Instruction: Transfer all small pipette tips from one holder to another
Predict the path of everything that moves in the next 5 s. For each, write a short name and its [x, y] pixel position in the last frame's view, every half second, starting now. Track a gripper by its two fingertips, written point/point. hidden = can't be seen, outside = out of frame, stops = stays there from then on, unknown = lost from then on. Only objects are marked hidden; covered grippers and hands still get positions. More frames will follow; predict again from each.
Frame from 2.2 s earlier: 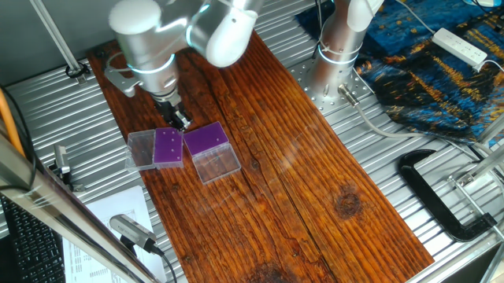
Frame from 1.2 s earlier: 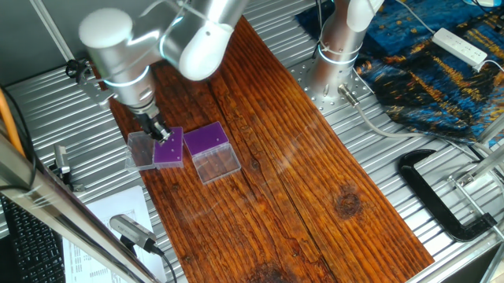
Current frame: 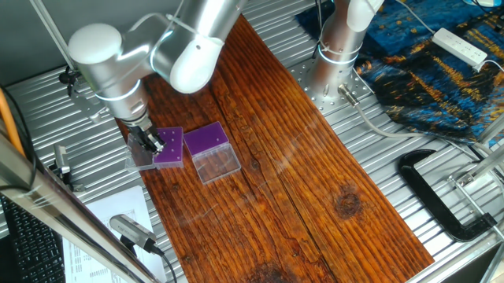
small pipette tip: [157, 159] [157, 159] [157, 159] [159, 158] [163, 154] [178, 145] [188, 144] [197, 144] [208, 144] [214, 141] [219, 141]
gripper: [155, 153]/[154, 152] [156, 155]/[155, 154] [156, 156]/[156, 155] [158, 157]/[154, 153] [160, 152]/[156, 148] [176, 141]/[172, 138] [188, 142]/[184, 138] [192, 142]/[188, 138] [205, 142]/[201, 138] [212, 140]/[208, 136] [216, 139]/[212, 135]

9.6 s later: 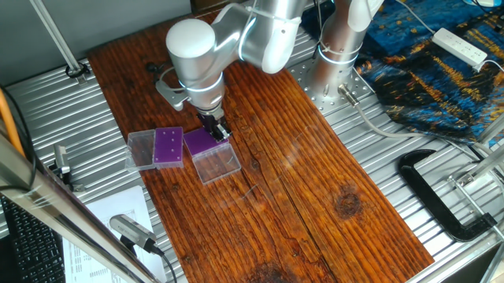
gripper: [219, 141]/[216, 138] [217, 139]/[217, 139] [216, 136]/[216, 136] [215, 135]/[215, 135] [217, 139]/[213, 135] [217, 139]/[213, 136] [218, 139]/[214, 135] [218, 140]/[214, 136] [217, 139]/[216, 138] [215, 135]/[215, 134] [207, 133]/[207, 133]

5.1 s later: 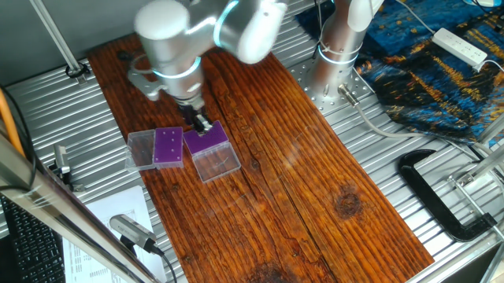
gripper: [200, 133]/[199, 132] [176, 137]/[175, 137] [164, 139]/[163, 138] [162, 141]/[162, 140] [164, 148]/[164, 148] [165, 147]/[164, 147] [164, 148]/[164, 148] [164, 148]/[164, 147] [163, 151]/[162, 150] stops

